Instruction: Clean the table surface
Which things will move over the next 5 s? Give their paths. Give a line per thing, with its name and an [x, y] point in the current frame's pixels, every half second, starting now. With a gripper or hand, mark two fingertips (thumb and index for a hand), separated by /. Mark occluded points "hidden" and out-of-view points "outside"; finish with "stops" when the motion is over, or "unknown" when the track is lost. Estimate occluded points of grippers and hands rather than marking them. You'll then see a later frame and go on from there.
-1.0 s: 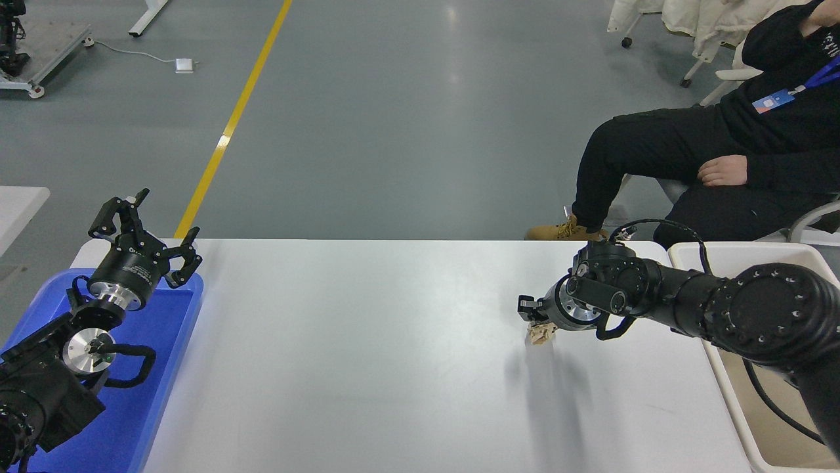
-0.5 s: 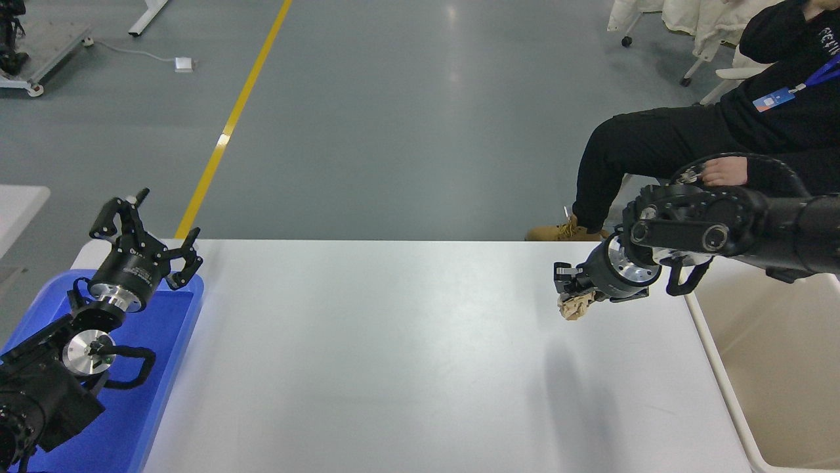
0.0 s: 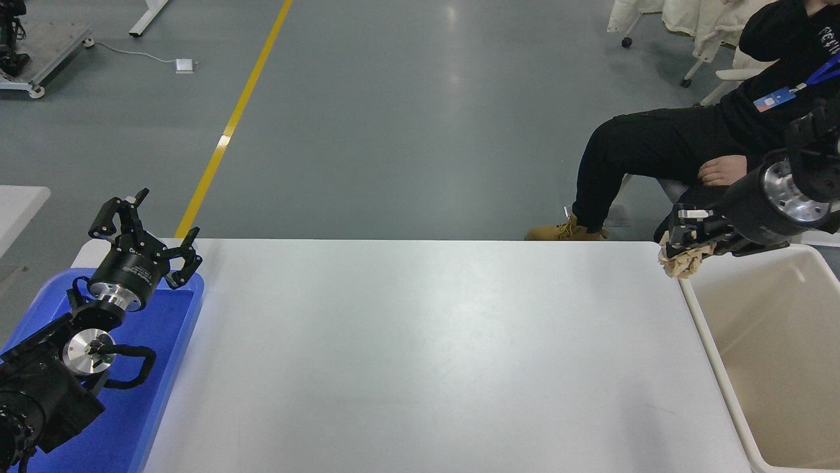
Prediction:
crumpled brown paper ball: [682, 258] [759, 249] [816, 261] [809, 296] [784, 330] [784, 331] hidden hidden hidden hidden hidden
human hand on the left: [705, 164]/[698, 173] [705, 162]/[698, 172] [705, 162]/[698, 171] [705, 163]/[698, 172] [705, 163]/[698, 172] [705, 163]/[698, 172] [706, 163]/[700, 172] [705, 163]/[698, 172] [705, 163]/[697, 172] [707, 161]/[700, 171] [722, 164]/[711, 173]
robot's right gripper: [676, 252]/[676, 252] [753, 240]/[753, 240] [834, 247]/[834, 247] [808, 297]/[808, 297] [775, 332]/[775, 332] [752, 310]/[789, 353] [773, 297]/[807, 343] [829, 246]/outside [739, 157]/[732, 210] [640, 133]/[627, 187] [597, 161]/[566, 206]

